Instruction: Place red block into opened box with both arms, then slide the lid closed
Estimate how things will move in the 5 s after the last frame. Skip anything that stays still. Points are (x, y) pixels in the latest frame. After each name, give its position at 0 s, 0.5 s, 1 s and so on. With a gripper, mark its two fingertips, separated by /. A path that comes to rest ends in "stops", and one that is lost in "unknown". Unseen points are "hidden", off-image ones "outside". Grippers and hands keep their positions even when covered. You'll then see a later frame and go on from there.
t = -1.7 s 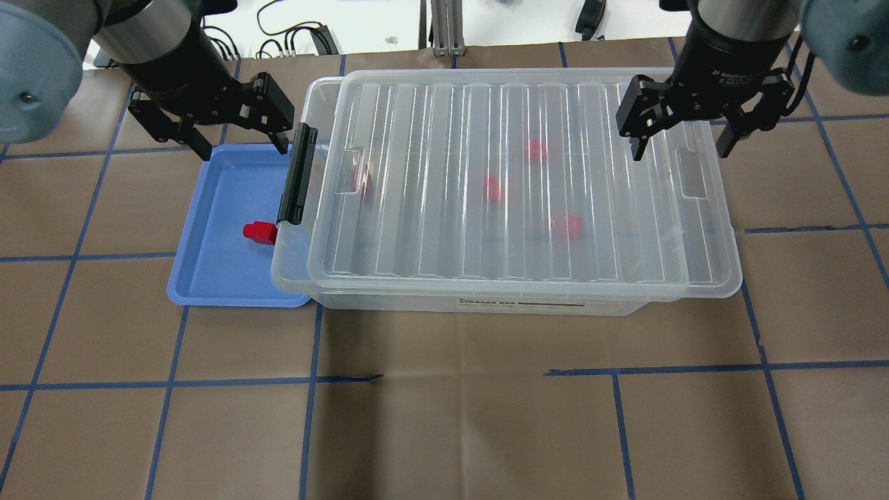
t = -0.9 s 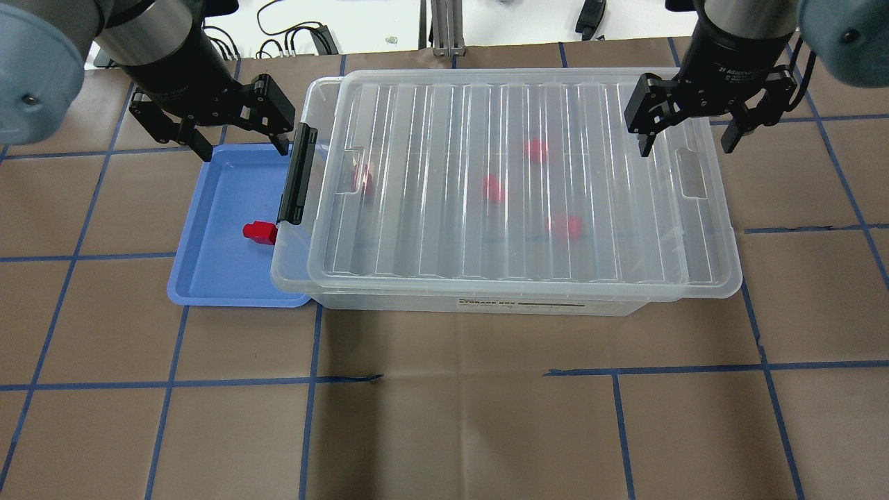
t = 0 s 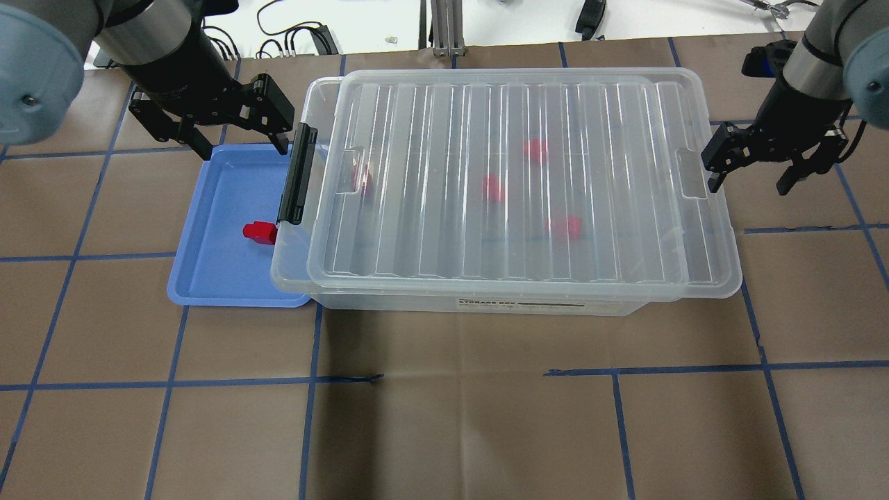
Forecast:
clear plastic lid: (522, 178) (528, 176) (543, 175) (580, 177) (618, 178) (633, 179) stops
red block: (260, 232) (260, 232) (260, 232) (260, 232) (260, 232) (260, 232) (260, 232) (260, 232) (256, 222) (243, 197) (269, 177)
robot's left gripper: (213, 154)/(283, 149) (211, 145)/(272, 159) (205, 133)/(232, 180) (199, 138)/(194, 194) (198, 144)/(191, 195) (225, 177)/(209, 221) (248, 200)/(234, 241) (262, 210)/(248, 248) (259, 219)/(254, 234) (236, 192)/(230, 208) (256, 166)/(252, 185)
robot's right gripper: (714, 189)/(777, 192) (708, 203)/(770, 206) (728, 194)/(790, 192) (775, 199)/(838, 195) (828, 207)/outside (857, 187)/outside (783, 150)/(866, 154) (664, 169)/(747, 178) (642, 180)/(723, 187) (640, 174)/(721, 181) (639, 168)/(719, 175)

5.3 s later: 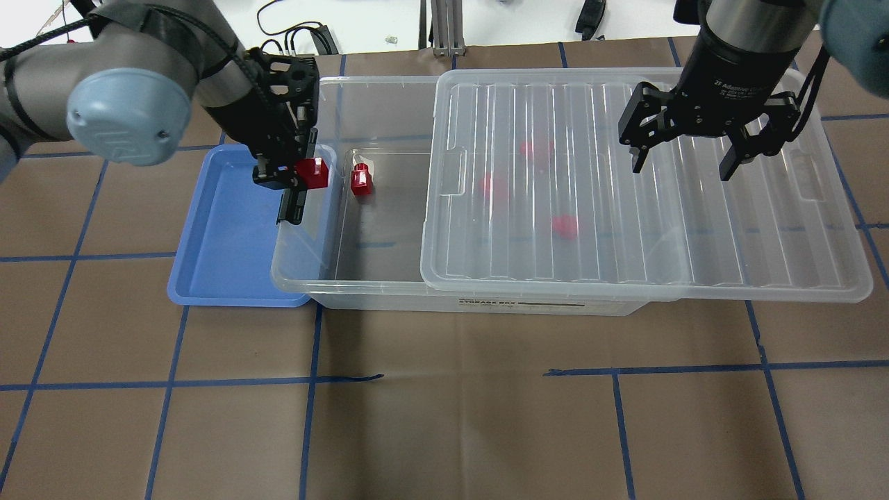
clear plastic lid: (633, 179) (633, 179) (633, 179) (633, 179) (633, 179) (633, 179) (633, 179) (633, 179) (633, 179) (607, 178) (579, 178)
red block: (311, 174) (362, 202) (374, 229) (376, 236) stops
robot's left gripper: (305, 170)/(304, 189) (357, 196)/(357, 213) (370, 226)/(369, 242) (372, 219)/(372, 242) (353, 171)/(352, 217) (311, 128)/(330, 176) (246, 121)/(299, 149) (223, 135)/(291, 134) stops
robot's right gripper: (639, 168)/(718, 176) (639, 169)/(719, 176) (639, 169)/(718, 177) (639, 170)/(718, 177) (639, 169)/(719, 177) (699, 163)/(776, 164) (838, 175)/outside (888, 195)/outside (868, 217)/outside (827, 214)/outside (798, 215)/(859, 216)

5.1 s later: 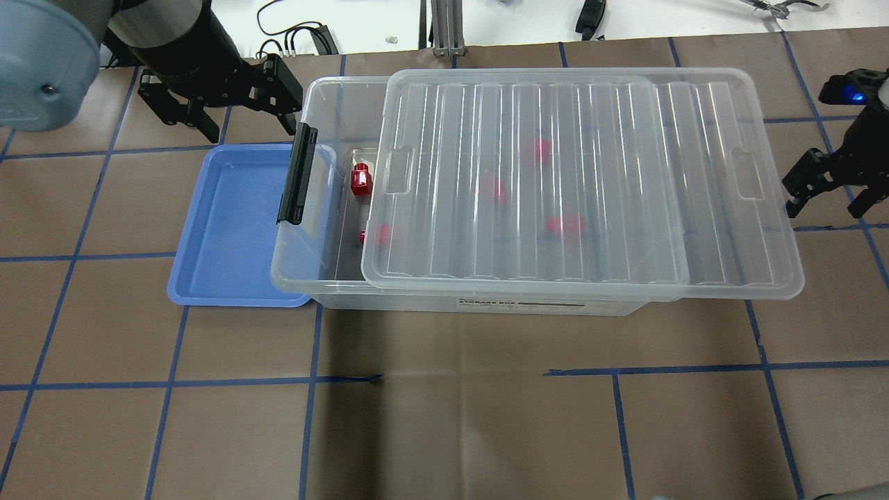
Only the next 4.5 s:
clear plastic lid: (574, 178) (561, 178) (549, 178) (549, 178) (549, 178) (531, 178) (504, 179) stops
robot's right gripper: (790, 213)/(851, 214) (756, 206)/(814, 203) (740, 206)/(797, 203) (725, 205)/(781, 203) (714, 210)/(769, 209) (680, 209)/(732, 211) (652, 207)/(706, 209) (665, 188)/(724, 186) (662, 170)/(732, 171) (637, 165)/(716, 172)

